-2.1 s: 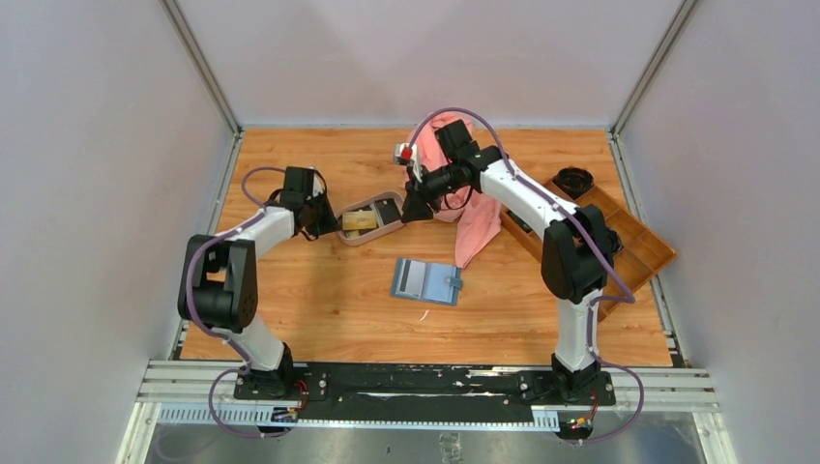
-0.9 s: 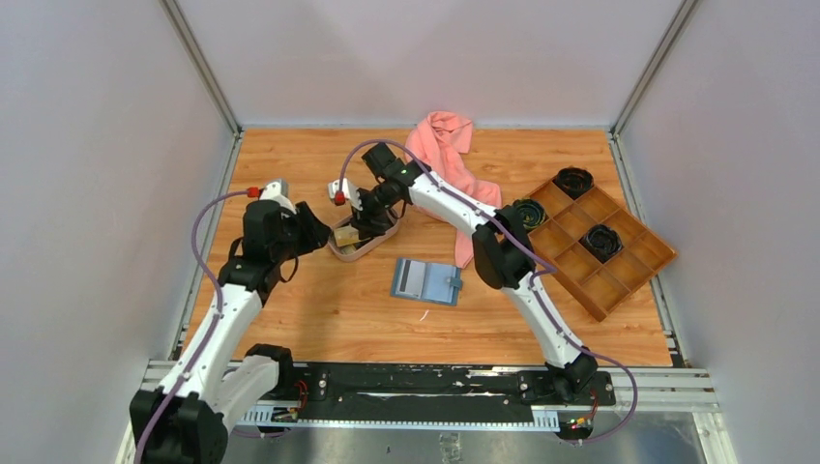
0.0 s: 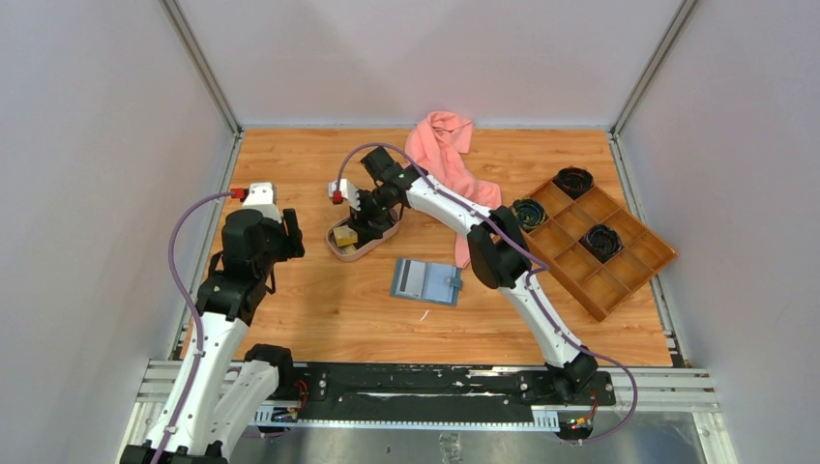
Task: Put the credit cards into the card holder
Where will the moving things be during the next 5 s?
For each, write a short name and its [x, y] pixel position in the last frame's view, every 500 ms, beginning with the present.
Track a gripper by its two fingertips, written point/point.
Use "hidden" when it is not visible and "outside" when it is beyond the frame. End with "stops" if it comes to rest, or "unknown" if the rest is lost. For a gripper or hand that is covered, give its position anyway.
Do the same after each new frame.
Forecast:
robot's left gripper: [272, 233]/[299, 231] [272, 233]/[299, 231] [273, 233]/[300, 231] [273, 233]/[300, 231] [290, 236]/[315, 232] [317, 240]/[337, 233] [328, 237]/[343, 229] [337, 229]/[348, 223] [332, 237]/[347, 230] stops
robot's right gripper: [359, 242]/[357, 220] [358, 243]/[358, 226] [360, 243]/[361, 224] [358, 245]/[358, 227] [359, 241]/[360, 230] [363, 238]/[364, 229] [366, 234]/[367, 227] [363, 224]/[365, 218] [365, 215]/[371, 208] [368, 220]/[379, 208] [367, 224]/[380, 210]

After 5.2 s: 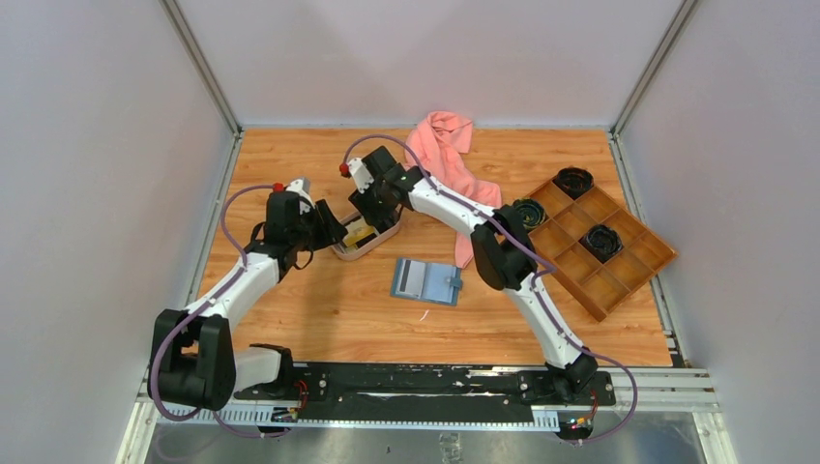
white credit card: hidden hidden [381, 220] [381, 216] [383, 212] [385, 207] [374, 197] stops
robot's left gripper: [331, 235]/[346, 230] [335, 233]/[350, 228] [345, 230]/[358, 223] [354, 219]/[367, 212] [353, 218]/[367, 210] [335, 206]/[358, 198] [345, 212]/[362, 203] [360, 199]/[363, 192] [365, 191]/[365, 190] stops
robot's right gripper: [370, 222]/[380, 211] [375, 220]/[383, 210] [382, 209]/[389, 202] [387, 209]/[390, 205] [389, 204]/[389, 204] [389, 198]/[389, 198] [377, 188]/[377, 188] [375, 190]/[375, 190] [374, 187]/[374, 187] [380, 196]/[384, 195] [399, 185]/[399, 176]

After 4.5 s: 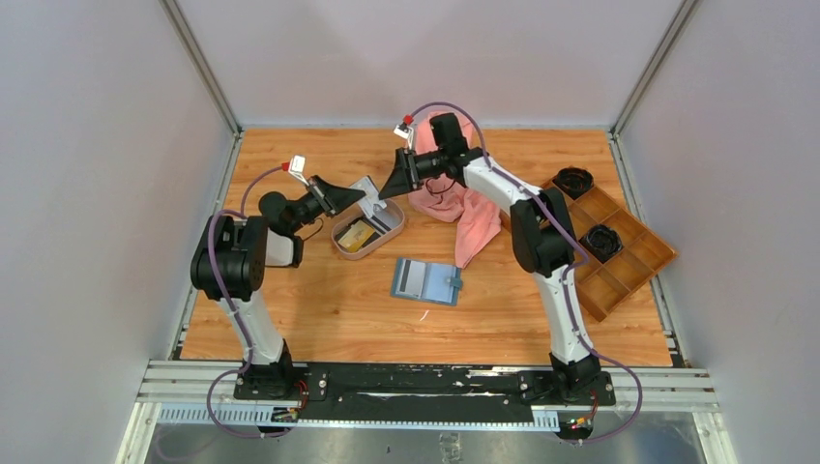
white credit card: [368, 195] [370, 195] [374, 201] [378, 210] [382, 218] [384, 226] stops
robot's left gripper: [364, 191]/[364, 191] [364, 189]/[364, 189] [373, 196]/[373, 196] [375, 211]/[375, 211] [382, 217]/[382, 217] stops
robot's right gripper: [380, 196]/[384, 195] [398, 185]/[399, 177] [395, 190]/[394, 183] [406, 203]/[402, 191] [394, 211]/[394, 207] stops

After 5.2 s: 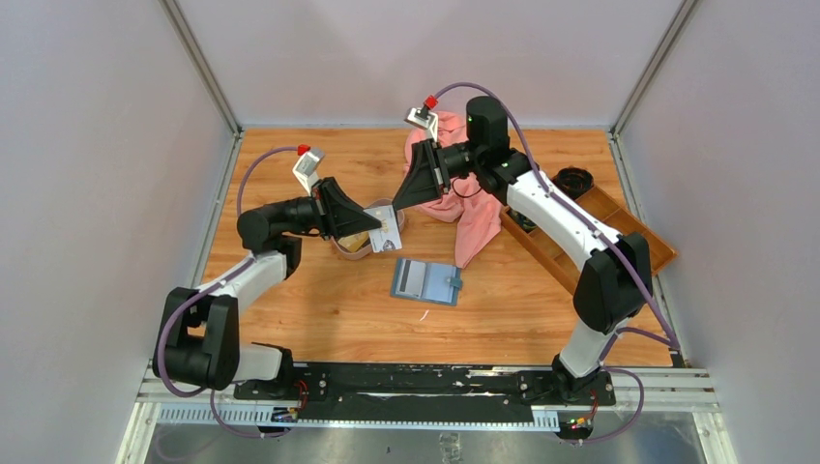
white credit card: [383, 228] [383, 228] [383, 228] [383, 228] [383, 227] [384, 220] [382, 210] [373, 201] stops
robot's left gripper: [381, 221]/[381, 221] [381, 221]/[381, 221] [381, 221]/[381, 221] [381, 221]/[381, 221] [381, 221]/[381, 221] [383, 214]/[383, 214] [378, 195]/[378, 195] [371, 193]/[371, 193] stops
robot's right gripper: [394, 206]/[392, 204] [395, 206]/[393, 205] [394, 207]/[393, 206] [394, 210]/[394, 209] [393, 210]/[393, 209] [390, 204]/[390, 204] [381, 188]/[381, 188] [376, 187]/[377, 186] [401, 170]/[402, 169] [384, 175]/[384, 173] [379, 176]/[380, 175]

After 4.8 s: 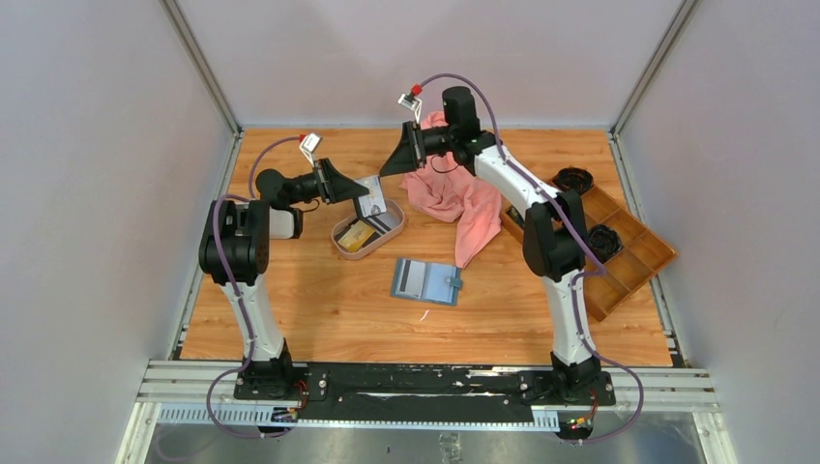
robot's right gripper: [380, 173]/[380, 172] [377, 180]/[378, 179] [376, 181]/[378, 180] [377, 182]/[378, 181] [374, 182]/[375, 181] [375, 186]/[375, 186] [373, 192]/[373, 192] [372, 197]/[372, 197] [373, 200]/[373, 200] [387, 197]/[387, 197] [389, 183]/[389, 183]

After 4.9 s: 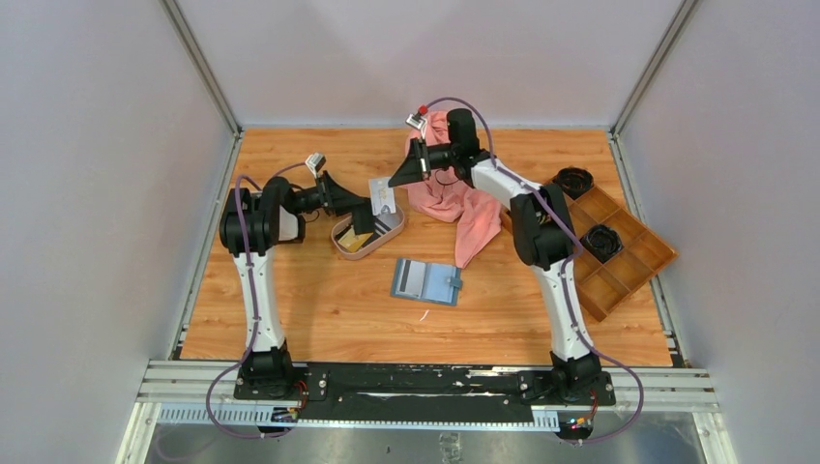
white credit card: [382, 196] [387, 197] [393, 203] [414, 216] [450, 254] [454, 277] [453, 275] [453, 267] [446, 263] [438, 271] [438, 274]
robot's left gripper: [364, 203]/[363, 198] [356, 188]/[354, 182] [355, 188]/[353, 182] [342, 160]/[342, 162] [308, 170]/[336, 190] [344, 244]/[365, 262] [367, 261]/[385, 268] [373, 246]/[390, 255] [396, 253]/[410, 256] [424, 258]/[428, 257] [427, 263]/[429, 263]
robot's right gripper: [389, 184]/[389, 184] [394, 185]/[394, 185] [399, 192]/[399, 192] [414, 198]/[414, 198] [457, 241]/[457, 241] [461, 265]/[461, 265] [457, 266]/[457, 266] [463, 255]/[463, 255] [453, 246]/[453, 246] [441, 260]/[441, 260] [442, 260]/[442, 260]

